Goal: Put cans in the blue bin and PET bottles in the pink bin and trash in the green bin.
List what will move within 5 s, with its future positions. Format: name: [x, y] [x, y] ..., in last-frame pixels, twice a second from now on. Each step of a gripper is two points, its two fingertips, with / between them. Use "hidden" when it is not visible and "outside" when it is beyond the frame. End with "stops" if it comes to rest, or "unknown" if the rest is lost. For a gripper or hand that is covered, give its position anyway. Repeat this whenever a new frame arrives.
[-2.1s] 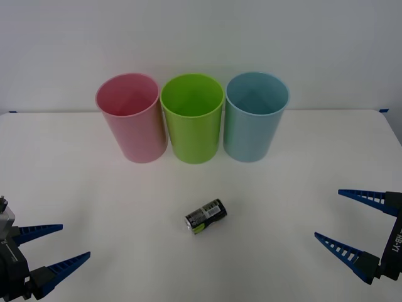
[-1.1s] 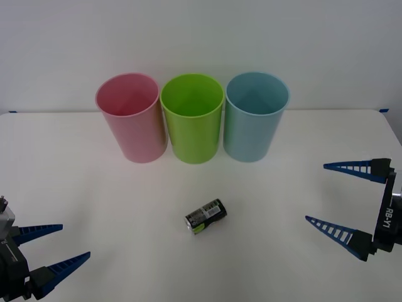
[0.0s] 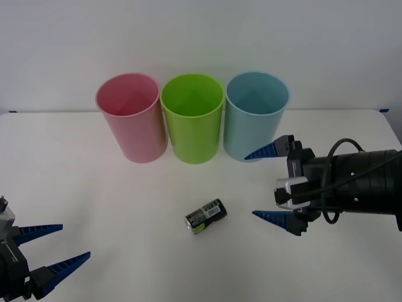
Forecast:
black and green can: [206, 216] [206, 216] [206, 216] [206, 216] [206, 216] [206, 216] [206, 216] [206, 217] [207, 217] [200, 207] [218, 190]
robot's right gripper: [255, 211]/[249, 161] [243, 221]/[230, 176] [234, 223]/[216, 181] [226, 229]/[206, 190] [218, 233]/[199, 196] [214, 232]/[194, 197] [213, 235]/[193, 201] [211, 234]/[194, 206] [204, 221]/[201, 217] [197, 211]/[196, 208] [210, 193]/[210, 189]

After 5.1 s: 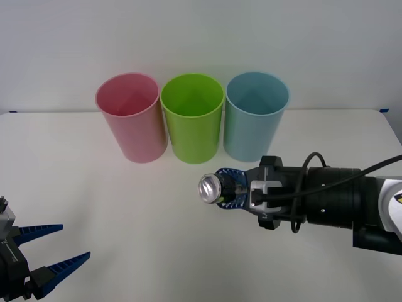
black and green can: [220, 188] [259, 142] [277, 72] [273, 45] [263, 53] [254, 65] [253, 88] [252, 111] hidden hidden hidden
robot's right gripper: [213, 190]/[214, 186] [246, 145]/[248, 140] [266, 67]/[269, 64] [264, 40]/[267, 38] [249, 45]/[252, 44] [249, 60]/[252, 58] [251, 67]/[253, 65] [244, 73]/[262, 61] [238, 77]/[268, 56] [233, 58]/[268, 33] [271, 98]/[304, 63]

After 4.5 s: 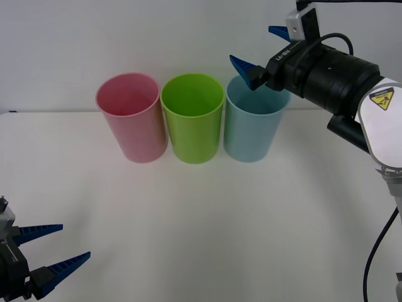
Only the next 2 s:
robot's right gripper: [234, 57]/[269, 31] [273, 103]/[306, 67] [290, 174]/[318, 133] [301, 220]/[326, 179] [307, 238]/[329, 196]

